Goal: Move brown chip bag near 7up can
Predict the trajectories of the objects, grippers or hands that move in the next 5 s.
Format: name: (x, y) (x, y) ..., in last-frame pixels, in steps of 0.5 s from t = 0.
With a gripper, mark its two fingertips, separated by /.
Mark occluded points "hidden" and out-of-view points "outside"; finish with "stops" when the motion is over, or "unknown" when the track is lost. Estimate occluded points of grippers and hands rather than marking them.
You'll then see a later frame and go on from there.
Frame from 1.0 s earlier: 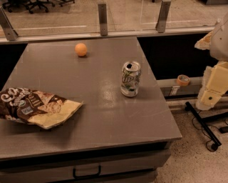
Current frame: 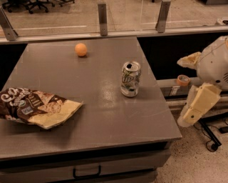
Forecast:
brown chip bag: (33, 107) (33, 107) (33, 107) (33, 107) (33, 107) (33, 107) (33, 107) (33, 107) (33, 107) (54, 99) (74, 92)
robot gripper: (178, 63)/(181, 123) (159, 75)/(157, 135) (141, 77)/(135, 135) (132, 84)/(126, 143) (111, 91)/(98, 154) (92, 95)/(74, 157) (75, 99)/(59, 147) (58, 102)/(43, 138) (48, 110)/(36, 122) (65, 101)/(62, 112) (81, 93)/(88, 103)

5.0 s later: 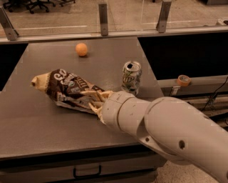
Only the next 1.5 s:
brown chip bag: (74, 92) (84, 90) (87, 91) (87, 93)
robot gripper: (81, 93)/(88, 103) (90, 90)/(97, 101) (102, 89)/(98, 106) (112, 88)/(97, 111)

